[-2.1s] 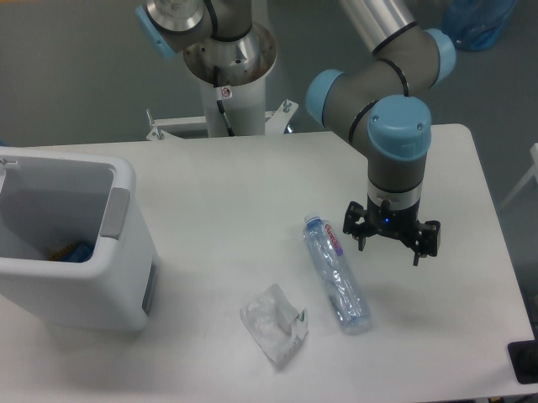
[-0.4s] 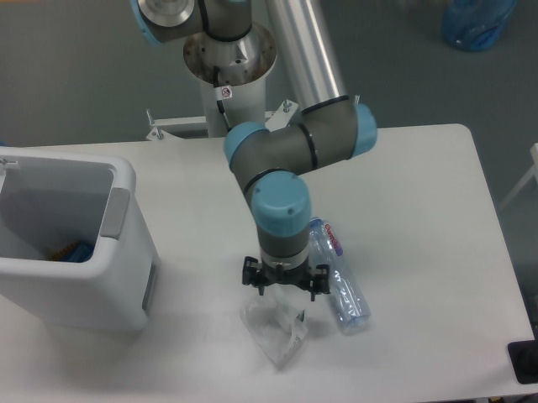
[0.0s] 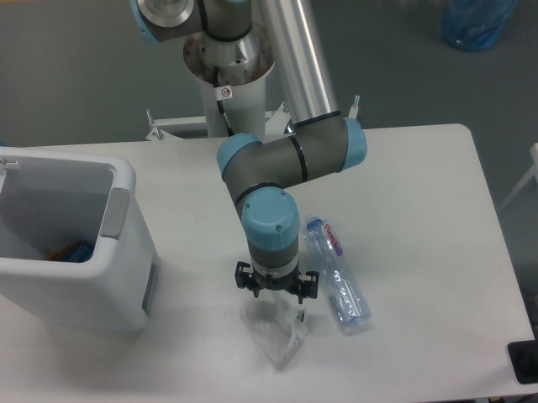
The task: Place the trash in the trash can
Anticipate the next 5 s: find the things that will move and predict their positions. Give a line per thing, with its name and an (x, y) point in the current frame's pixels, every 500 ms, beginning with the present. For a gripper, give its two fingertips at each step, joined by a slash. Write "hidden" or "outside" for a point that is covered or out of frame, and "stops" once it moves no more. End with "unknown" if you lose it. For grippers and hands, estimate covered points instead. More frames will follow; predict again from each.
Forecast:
crumpled white plastic wrapper: (275, 324) (261, 321) (244, 316) (207, 302) (103, 255) (55, 227) (68, 236) (70, 250) (69, 254) stops
gripper: (303, 299)/(258, 292) (281, 299)/(281, 299) (278, 299)/(278, 299) (242, 274)/(242, 274) (139, 228)/(139, 228) (79, 195)/(71, 190) (101, 198)/(41, 163) (231, 263)/(169, 246) (368, 275)/(316, 275) (388, 287)/(339, 290) (384, 302)/(336, 306)

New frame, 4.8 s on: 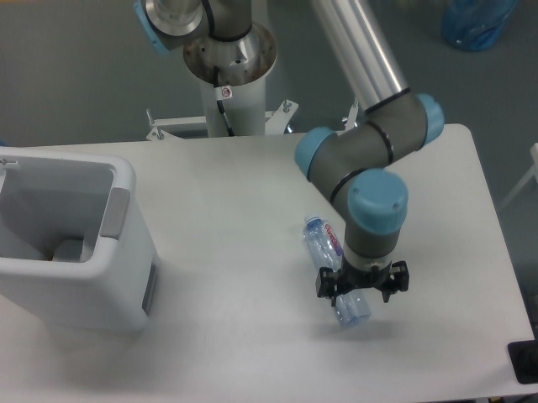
clear plastic water bottle: (337, 275) (337, 275) (337, 275) (337, 275) (330, 276) (291, 275) (253, 273) hidden hidden hidden (57, 254)
gripper: (384, 299)/(336, 302) (382, 307)/(335, 311) (379, 311)/(334, 317) (372, 317)/(343, 321) (367, 321)/(338, 326) (361, 323)/(329, 328) (315, 316)/(274, 313) (187, 279)/(136, 255) (70, 271)/(16, 239) (5, 275)/outside (23, 261)/outside

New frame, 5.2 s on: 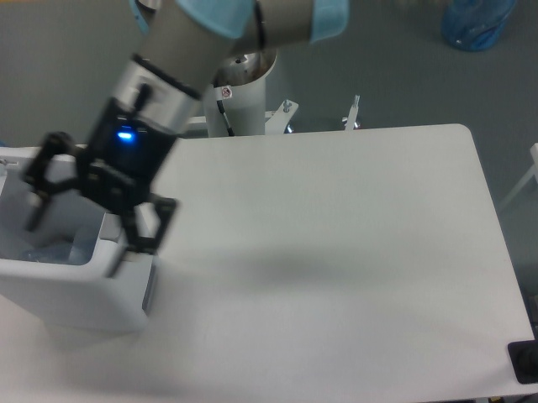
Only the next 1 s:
gripper: (100, 266)/(29, 224) (319, 287)/(251, 272) (413, 263)/(359, 252)

